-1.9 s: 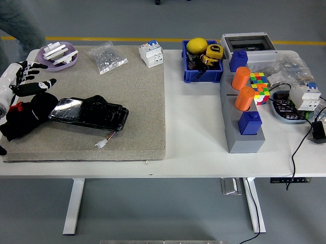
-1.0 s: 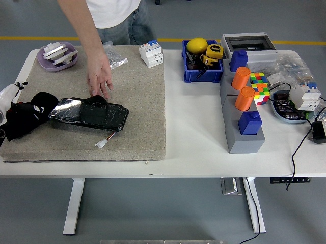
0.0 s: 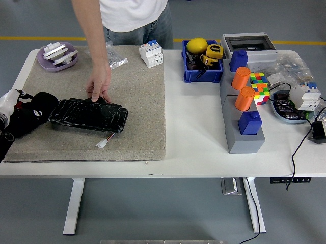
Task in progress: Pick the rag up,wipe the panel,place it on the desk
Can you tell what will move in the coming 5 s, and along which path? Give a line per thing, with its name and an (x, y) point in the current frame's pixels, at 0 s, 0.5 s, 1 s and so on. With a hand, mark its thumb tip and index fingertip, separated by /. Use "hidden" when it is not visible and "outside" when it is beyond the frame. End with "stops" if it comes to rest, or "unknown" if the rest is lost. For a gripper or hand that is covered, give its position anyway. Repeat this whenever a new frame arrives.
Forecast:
black rag: (29, 115) (25, 114) (27, 108) (39, 101) (56, 105) (88, 112) (113, 120) (107, 118) (90, 114) (70, 110) (54, 109)
white and black robot hand: (34, 98)/(27, 97) (27, 100)/(23, 98) (28, 95)/(25, 91) (42, 88)/(39, 82) (58, 93)/(56, 86) (91, 101)/(90, 94) (117, 110)/(117, 103) (111, 108)/(111, 101) (92, 104)/(91, 97) (71, 101)/(69, 94) (53, 100)/(51, 93)

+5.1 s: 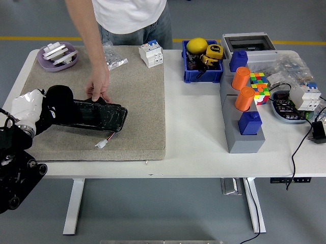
black rag: (51, 109) (62, 110) (93, 116) (106, 119) (97, 116) (75, 111) (56, 109) (52, 109) (76, 113) (101, 118) (108, 119)
white and black robot hand: (50, 100)/(48, 93) (61, 101)/(60, 94) (94, 106)/(93, 99) (107, 109)/(108, 102) (96, 107)/(96, 100) (73, 103)/(72, 96) (53, 101)/(51, 94) (49, 102)/(47, 95) (74, 105)/(73, 97) (102, 108)/(102, 101) (109, 110)/(109, 102)

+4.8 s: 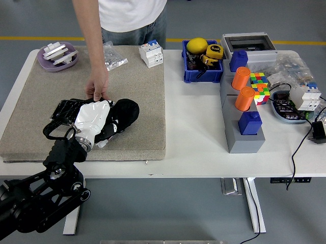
black rag: (113, 120) (101, 117) (80, 112) (50, 108) (33, 106) (30, 109) (30, 114) stops
white and black robot hand: (115, 111)/(115, 104) (101, 108)/(100, 100) (79, 103)/(78, 96) (48, 100)/(46, 93) (32, 98)/(29, 91) (30, 99)/(27, 92) (32, 101)/(28, 96) (33, 102)/(27, 98) (29, 87)/(20, 81) (35, 73)/(26, 62) (44, 65)/(35, 53)
human hand on the left: (97, 101)/(108, 101) (96, 101)/(108, 101) (95, 101)/(109, 102) (96, 101)/(110, 102) (96, 100)/(109, 102) (75, 43)/(78, 46) outside outside outside outside outside

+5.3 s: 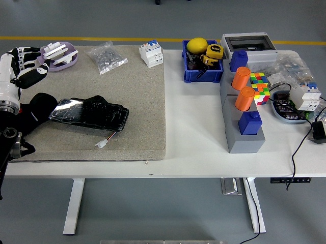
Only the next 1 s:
white and black robot hand: (49, 60)/(40, 49) (45, 60)/(37, 50) (42, 62)/(33, 51)

